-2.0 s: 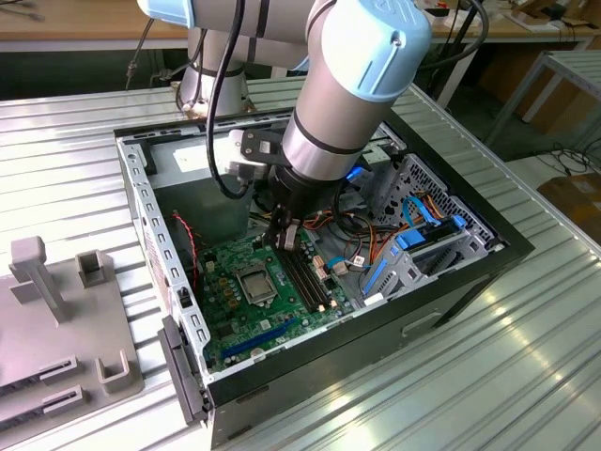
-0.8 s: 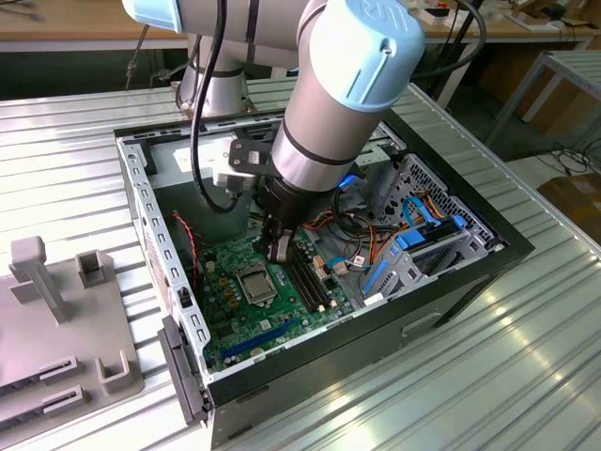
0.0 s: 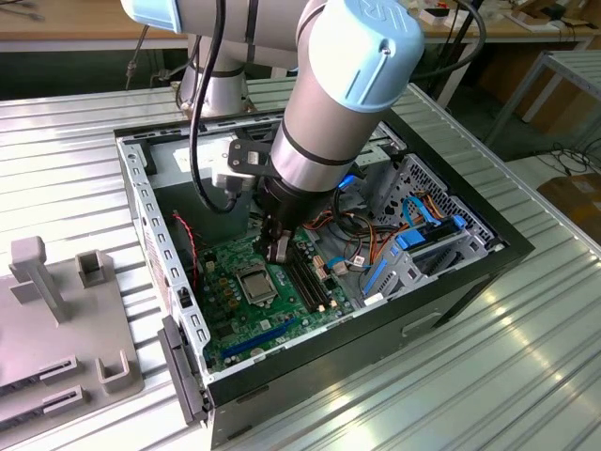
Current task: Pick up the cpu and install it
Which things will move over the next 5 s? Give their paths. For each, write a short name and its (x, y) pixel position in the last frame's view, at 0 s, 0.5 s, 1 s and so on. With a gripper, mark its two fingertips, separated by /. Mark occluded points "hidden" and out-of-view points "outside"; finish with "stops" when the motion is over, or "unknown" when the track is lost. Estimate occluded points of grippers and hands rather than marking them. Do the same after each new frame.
gripper: (264, 249)/(264, 251) (264, 249)/(264, 251) (263, 250)/(263, 252) (265, 250)/(265, 252) (280, 241)/(280, 243) (282, 241)/(282, 243) (280, 241)/(281, 243) (279, 237)/(280, 239) (279, 233)/(279, 235) (277, 229)/(278, 231) (275, 226)/(276, 228)

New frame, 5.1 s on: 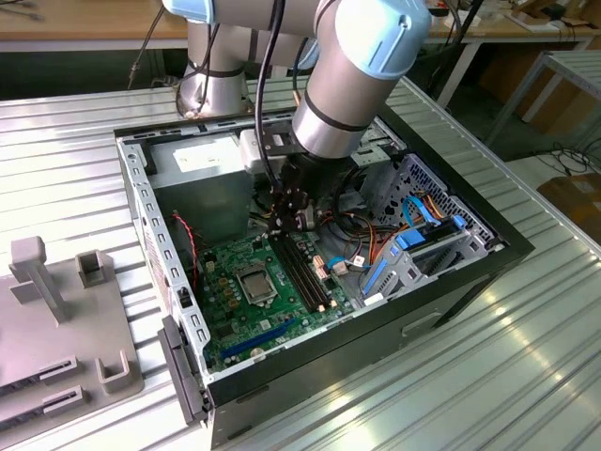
gripper: (274, 225)/(275, 227) (273, 223)/(273, 225) (272, 223)/(273, 224) (270, 222)/(271, 224) (268, 221)/(269, 223) (265, 222)/(265, 224) (263, 221)/(264, 223) (262, 220)/(263, 221) (263, 222)/(264, 224) (264, 224)/(265, 225) (266, 228)/(266, 229)

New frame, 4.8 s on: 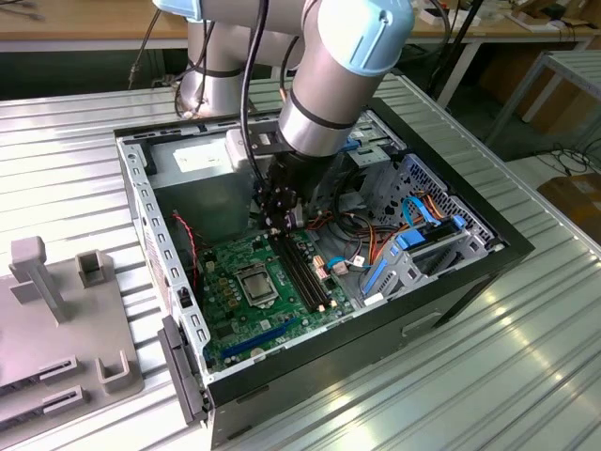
gripper: (265, 226)/(266, 228) (268, 232)/(268, 233) (270, 236)/(271, 238) (273, 242)/(274, 244) (275, 247)/(276, 248) (276, 248)/(277, 250) (277, 251)/(278, 253) (279, 254)/(279, 256) stops

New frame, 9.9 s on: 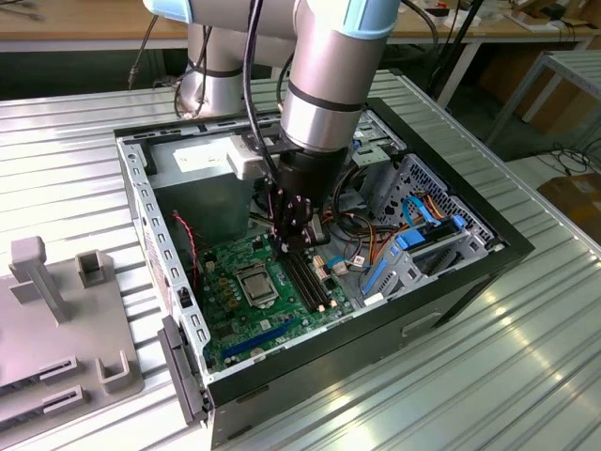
gripper: (281, 255)/(282, 257) (280, 253)/(281, 254) (277, 250)/(279, 251) (274, 250)/(275, 251) (273, 253)/(274, 255) (275, 259)/(276, 260) (277, 263)/(278, 265) (278, 263)/(279, 265) stops

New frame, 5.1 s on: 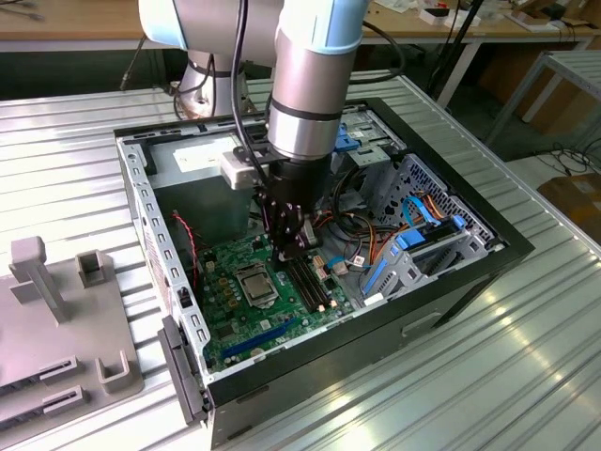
gripper: (279, 268)/(280, 269) (279, 269)/(280, 270) (279, 270)/(280, 271) (279, 271)/(280, 272) (280, 273)/(281, 274) (281, 274)/(282, 276) (282, 276)/(283, 278) (282, 278)/(283, 280) (282, 281)/(283, 283) stops

